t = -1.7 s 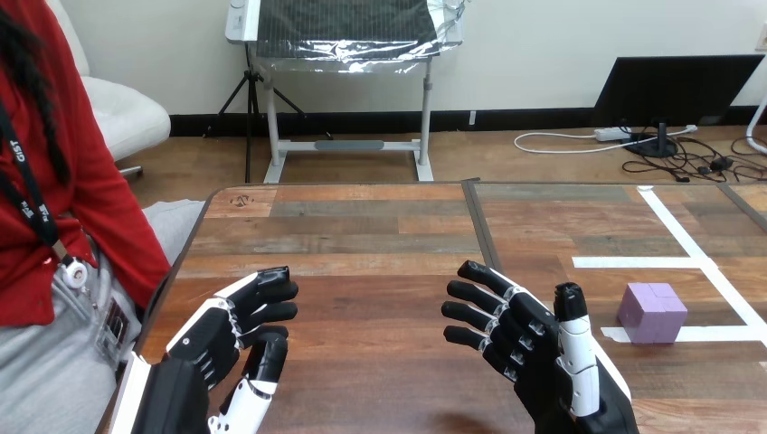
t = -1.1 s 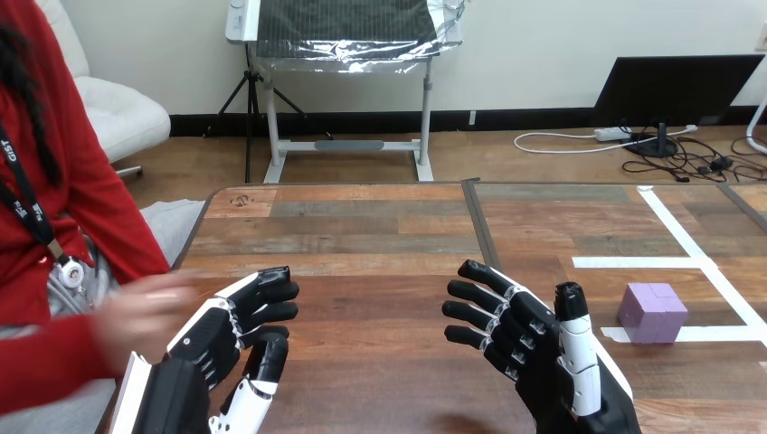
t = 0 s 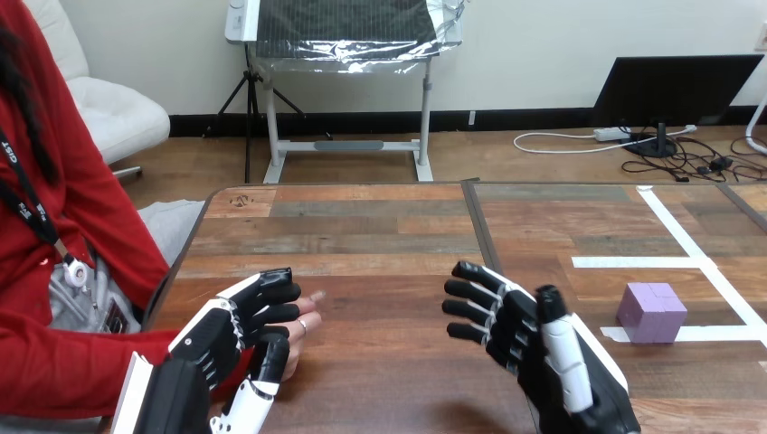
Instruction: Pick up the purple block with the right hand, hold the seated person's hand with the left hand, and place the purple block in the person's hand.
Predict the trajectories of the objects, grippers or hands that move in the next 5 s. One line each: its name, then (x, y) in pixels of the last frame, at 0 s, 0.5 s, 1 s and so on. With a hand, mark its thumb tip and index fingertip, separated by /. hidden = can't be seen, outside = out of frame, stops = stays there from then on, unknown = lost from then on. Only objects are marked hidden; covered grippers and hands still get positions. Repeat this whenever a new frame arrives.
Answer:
right robot hand: (546, 290)/(455, 267) (517, 281)/(464, 251) (504, 271)/(479, 233) (514, 258)/(501, 216) (513, 250)/(515, 204) (510, 250)/(527, 197) (519, 255)/(546, 201) (534, 271)/(566, 218) (547, 287)/(580, 233) (557, 297)/(591, 243) (567, 308)/(602, 253)

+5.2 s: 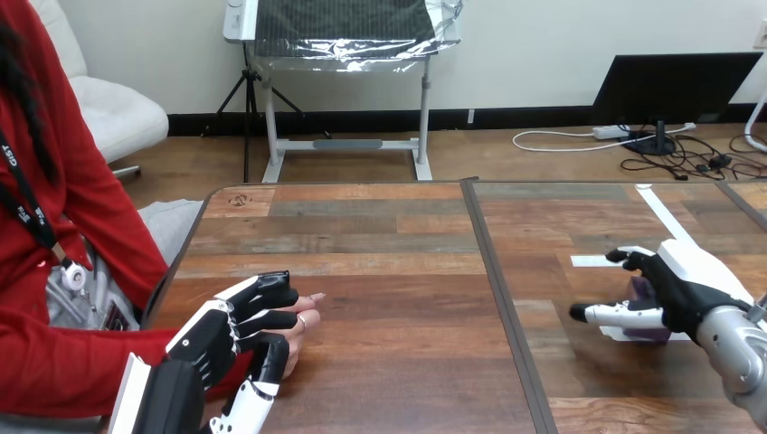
right robot hand: (572, 312)/(606, 257) (586, 324)/(617, 261) (601, 336)/(628, 265) (614, 340)/(635, 263) (622, 336)/(636, 261) (623, 335)/(635, 265) (623, 334)/(633, 268) (622, 347)/(628, 279) (622, 352)/(631, 284) (622, 352)/(629, 287) (622, 351)/(626, 291)

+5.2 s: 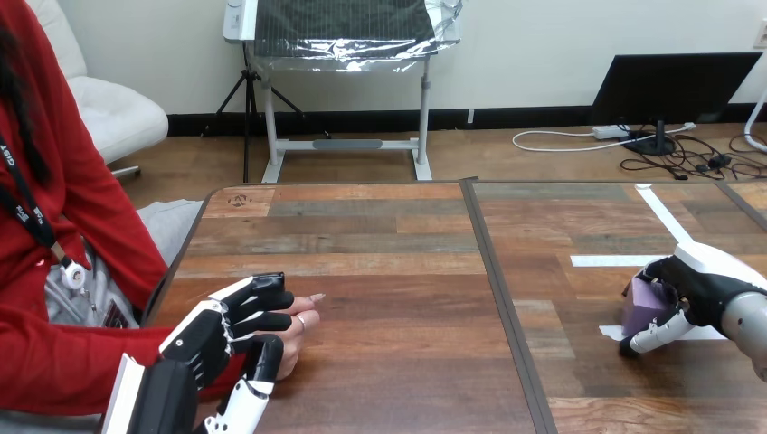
purple block: (652, 309) (651, 316) (651, 320) (653, 321) (652, 322) (648, 320) (642, 317) (631, 310) (618, 301) (607, 289) (605, 287)
left robot hand: (272, 338)/(283, 278) (272, 338)/(283, 279) (273, 338)/(284, 280) (272, 338)/(283, 280) (270, 338)/(283, 279) (270, 337)/(284, 280) (272, 338)/(286, 282) (284, 342)/(291, 283) (302, 349)/(298, 282) (340, 371)/(305, 260) (340, 379)/(300, 251)
right robot hand: (622, 350)/(624, 293) (623, 347)/(624, 299) (622, 345)/(625, 301) (620, 344)/(626, 301) (617, 343)/(626, 299) (614, 341)/(624, 296) (608, 338)/(618, 293) (599, 332)/(607, 286) (588, 324)/(595, 277) (576, 311)/(583, 265) (574, 309)/(581, 263)

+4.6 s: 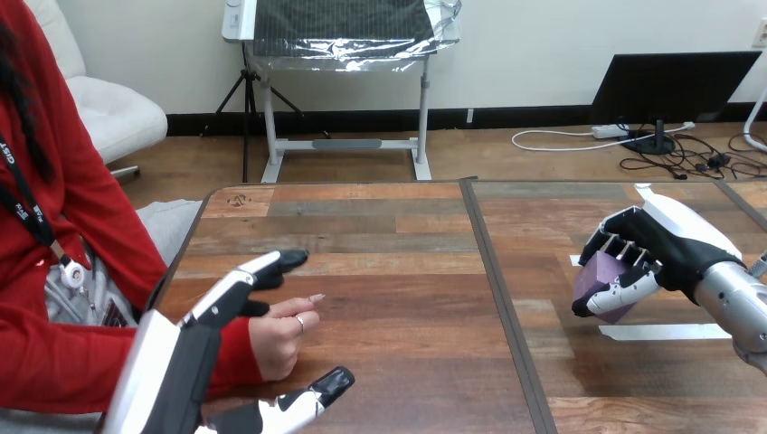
left robot hand: (349, 375)/(307, 255) (338, 380)/(298, 250) (318, 384)/(290, 251) (296, 387)/(283, 253) (283, 378)/(272, 255) (272, 374)/(262, 255) (271, 384)/(268, 269) (272, 393)/(274, 283) (274, 401)/(280, 297) (267, 404)/(274, 302) (262, 403)/(268, 304)
person's hand: (324, 297)/(318, 317) (327, 298)/(319, 317) (332, 302)/(323, 320) (338, 306)/(327, 324) (340, 306)/(329, 325) (343, 308)/(331, 326) (343, 309)/(332, 327) (344, 310)/(332, 328) (344, 310)/(332, 328) (346, 312)/(333, 331) (350, 316)/(336, 335)

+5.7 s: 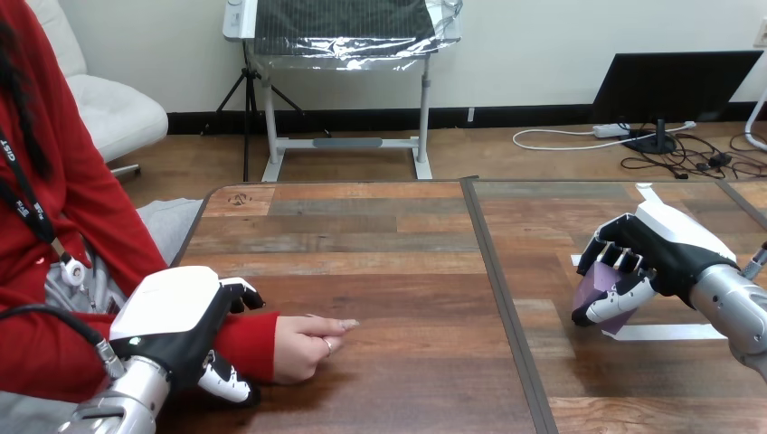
purple block: (605, 297) (605, 297) (605, 297) (605, 297) (605, 297) (604, 299) (597, 293) (591, 287) (583, 281) (573, 274) (555, 265)
left robot hand: (256, 397)/(261, 305) (256, 397)/(260, 308) (258, 394)/(259, 308) (259, 393)/(258, 308) (260, 391)/(254, 309) (262, 386)/(253, 309) (266, 385)/(255, 309) (270, 384)/(258, 308) (270, 381)/(256, 304) (272, 377)/(256, 299) (278, 367)/(261, 289)
right robot hand: (573, 317)/(580, 271) (573, 317)/(579, 271) (573, 317)/(579, 271) (573, 317)/(579, 271) (573, 318)/(579, 271) (572, 320)/(578, 273) (566, 315)/(571, 267) (561, 309)/(564, 261) (553, 304)/(556, 256) (543, 298)/(546, 250) (527, 289)/(529, 240)
person's hand: (358, 323)/(342, 342) (364, 327)/(348, 344) (367, 328)/(350, 344) (367, 327)/(350, 343) (366, 325)/(350, 342) (364, 325)/(349, 342) (365, 325)/(351, 343) (366, 326)/(352, 344) (368, 319)/(373, 351) (370, 310)/(393, 356) (376, 287)/(410, 355)

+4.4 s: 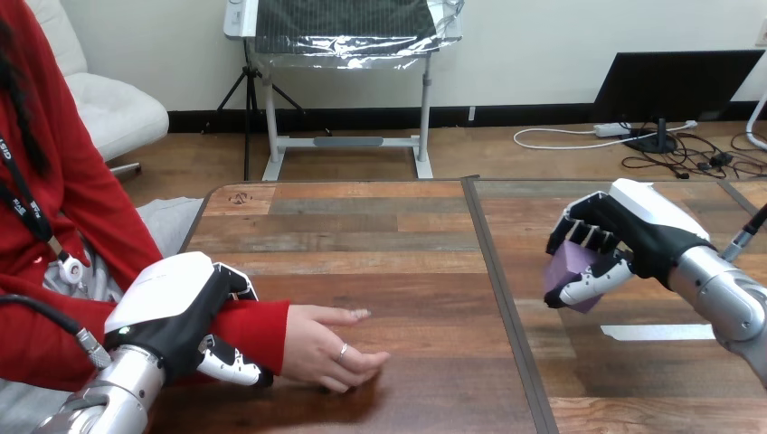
purple block: (576, 276) (559, 267) (530, 249) (496, 235) (472, 238) (453, 249) (435, 255) (419, 253) (404, 251) (400, 243) (398, 244)
left robot hand: (271, 379)/(255, 301) (277, 369)/(260, 291) (281, 357)/(263, 278) (284, 349)/(265, 271) (287, 345)/(267, 267) (291, 342)/(270, 264) (301, 323)/(279, 246) (307, 301)/(286, 225) (313, 279)/(292, 204) (313, 273)/(291, 198) (314, 272)/(293, 196)
right robot hand: (546, 300)/(549, 252) (530, 291)/(533, 242) (504, 275)/(506, 224) (471, 262)/(471, 208) (447, 267)/(445, 211) (429, 281)/(425, 222) (412, 288)/(407, 228) (401, 282)/(390, 218) (391, 277)/(373, 209) (386, 269)/(367, 203) (383, 269)/(365, 202)
person's hand: (369, 314)/(389, 356) (375, 292)/(407, 355) (378, 272)/(418, 348) (380, 261)/(422, 344) (380, 250)/(426, 343) (378, 234)/(430, 342) (389, 217)/(439, 333) (402, 211)/(435, 325) (415, 205)/(431, 318) (412, 197)/(428, 313) (410, 197)/(423, 314)

